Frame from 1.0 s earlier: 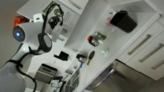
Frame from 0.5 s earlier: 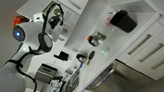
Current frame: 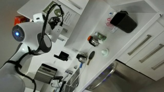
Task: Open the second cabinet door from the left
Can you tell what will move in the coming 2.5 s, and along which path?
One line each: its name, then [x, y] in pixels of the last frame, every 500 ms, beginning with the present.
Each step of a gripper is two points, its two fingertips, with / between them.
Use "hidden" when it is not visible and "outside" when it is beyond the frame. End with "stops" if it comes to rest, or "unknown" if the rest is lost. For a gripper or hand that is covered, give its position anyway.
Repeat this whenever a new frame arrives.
white cabinet door with green sign: [50, 15] [50, 12] [65, 5] [71, 4] [69, 5] [67, 5]
gripper: [59, 21]/[55, 29] [42, 36]/[36, 43] [38, 36]/[34, 43] [41, 35]/[40, 43] stops

